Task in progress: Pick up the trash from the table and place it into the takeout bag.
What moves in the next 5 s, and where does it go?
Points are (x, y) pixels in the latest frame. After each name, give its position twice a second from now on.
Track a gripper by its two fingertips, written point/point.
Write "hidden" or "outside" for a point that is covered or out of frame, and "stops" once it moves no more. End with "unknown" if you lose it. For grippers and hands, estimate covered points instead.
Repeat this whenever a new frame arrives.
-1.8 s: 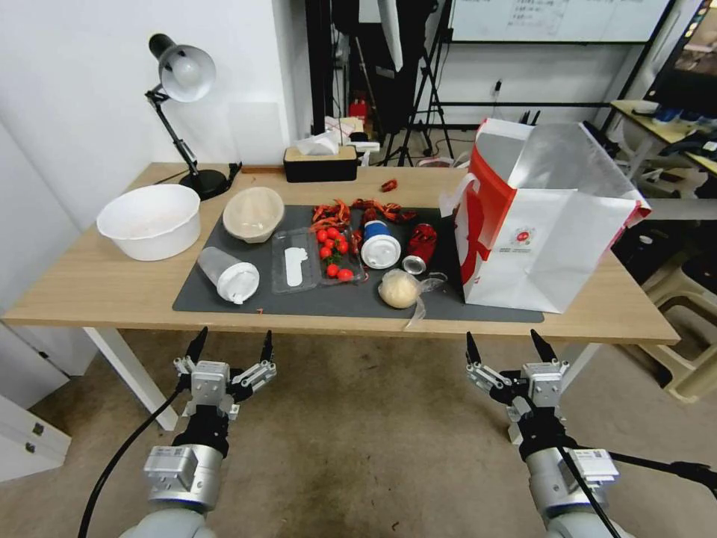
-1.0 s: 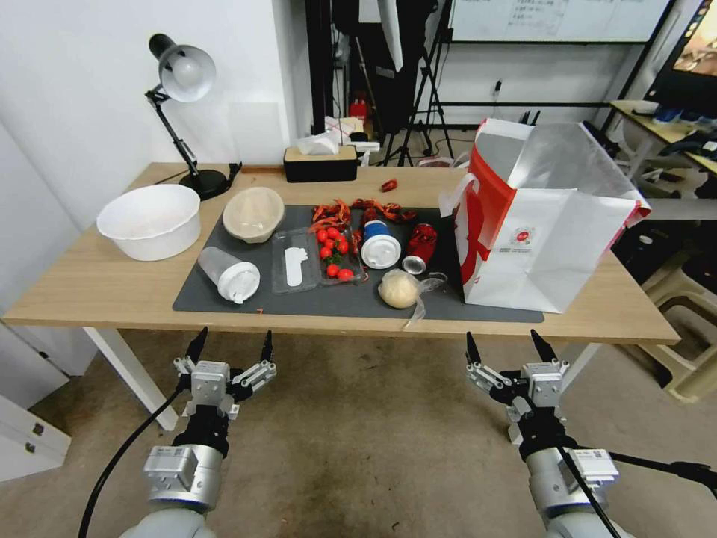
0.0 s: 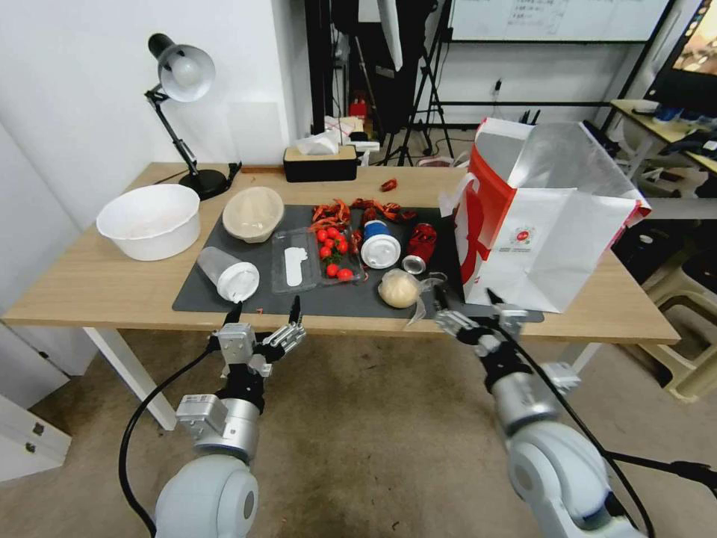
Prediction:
bun in plastic wrap: (401, 289) (401, 289) (400, 288) (399, 287) (402, 248) (492, 151) (556, 133) hidden hidden hidden hidden
robot's right gripper: (486, 290)/(437, 288) (436, 274)/(391, 276) (419, 281)/(377, 284) (407, 285)/(384, 287) (399, 261)/(396, 261) (498, 103)/(495, 103) (566, 138)/(558, 136) (584, 152)/(546, 145) (587, 129)/(533, 115) (539, 168)/(477, 170) (518, 285)/(458, 289)

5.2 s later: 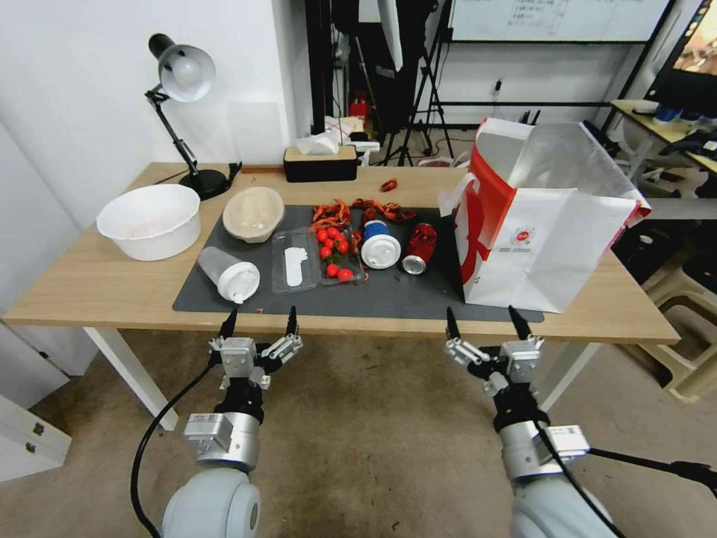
red soda can: (420, 248) (420, 248) (420, 248) (420, 248) (421, 247) (424, 246) (426, 239) (417, 179) (518, 113) (574, 115) hidden
robot's right gripper: (505, 310)/(447, 313) (492, 301)/(436, 301) (458, 269)/(408, 267) (448, 261)/(402, 259) (447, 258)/(402, 256) (440, 259)/(413, 257) (439, 256)/(415, 255) (429, 201)/(402, 201) (500, 127)/(468, 123) (592, 140)/(549, 130) (594, 127)/(538, 106)

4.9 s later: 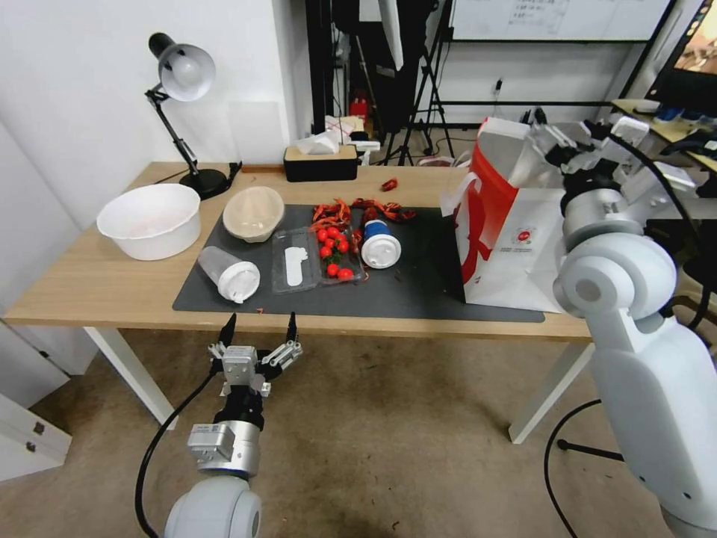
blue paper cup with white lid: (380, 244) (380, 244) (380, 244) (380, 244) (380, 244) (380, 244) (380, 244) (380, 244) (380, 242) (429, 169) (478, 95)
robot's right gripper: (606, 145)/(546, 127) (512, 172)/(453, 177) (502, 289)/(442, 296) (503, 315)/(445, 317) (495, 292)/(440, 293) (484, 279)/(431, 279) (420, 242)/(375, 243) (406, 235)/(363, 235) (400, 245)/(366, 246) (398, 240)/(371, 241) (477, 109)/(443, 104)

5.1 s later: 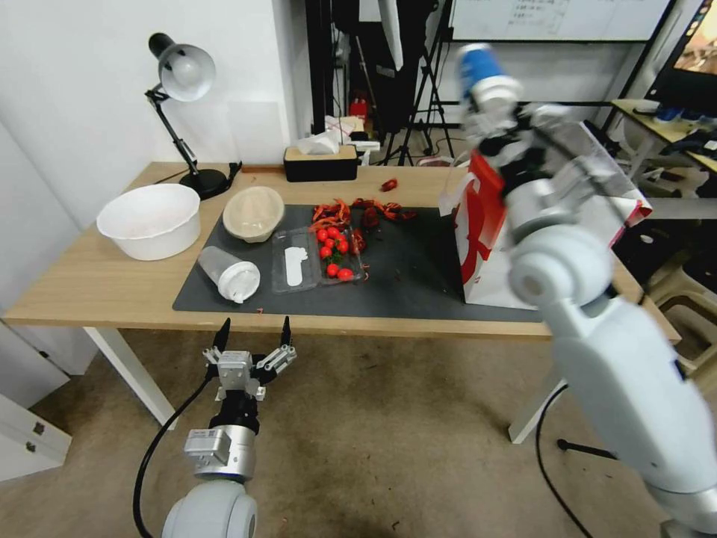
blue paper cup with white lid: (487, 81) (570, 124) hidden hidden hidden hidden hidden hidden hidden hidden hidden
robot's left gripper: (232, 321)/(288, 319) (235, 320)/(291, 319) (234, 320)/(290, 319) (234, 320)/(290, 318) (233, 319)/(289, 318) (232, 319)/(288, 317) (230, 313)/(285, 310) (215, 292)/(268, 284) (209, 280)/(259, 279) (214, 274)/(262, 273) (208, 274)/(256, 272)
robot's right gripper: (509, 99)/(473, 93) (596, 139)/(549, 129) (605, 124)/(545, 108) (512, 133)/(454, 143) (500, 259)/(440, 273) (526, 319)/(468, 323) (523, 317)/(465, 320) (516, 309)/(458, 313) (512, 305)/(454, 309) stops

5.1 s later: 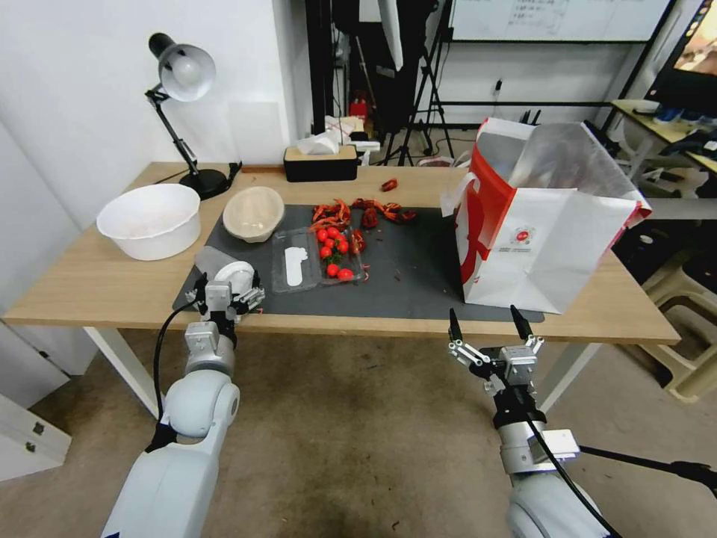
clear plastic cup with white lid: (226, 273) (225, 272) (229, 261) (242, 237) (305, 162) (422, 113) (552, 114) hidden hidden hidden hidden
robot's left gripper: (208, 274)/(256, 272) (208, 273)/(254, 270) (210, 270)/(245, 268) (227, 242)/(262, 244) (286, 168)/(315, 186) (406, 106)/(433, 131) (538, 110)/(566, 141) (528, 122)/(560, 159) (494, 99)/(534, 131) (345, 111)/(386, 125) (268, 169)/(311, 180)

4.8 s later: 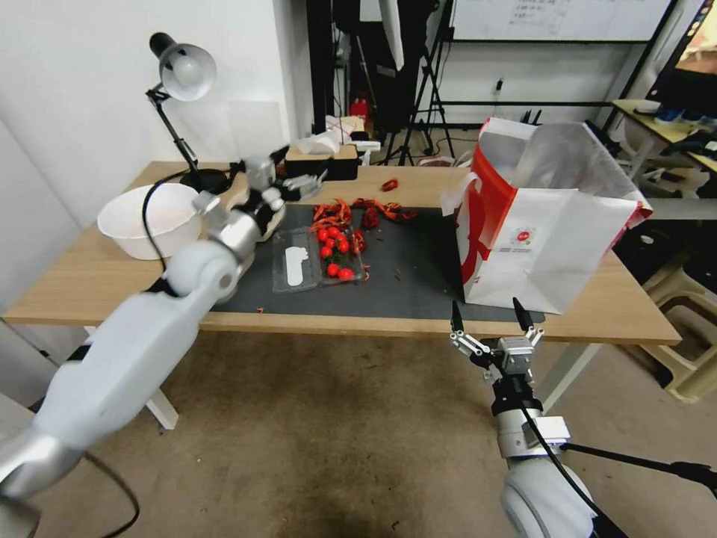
robot's left gripper: (294, 143)/(335, 155) (243, 196)/(289, 205) (218, 248)/(265, 253) (187, 277)/(238, 280) (188, 297)/(240, 299) (210, 265)/(260, 281) (216, 226)/(255, 256) (218, 220)/(247, 253) (233, 223)/(254, 250) (248, 227)/(252, 232) (248, 230)/(248, 230)

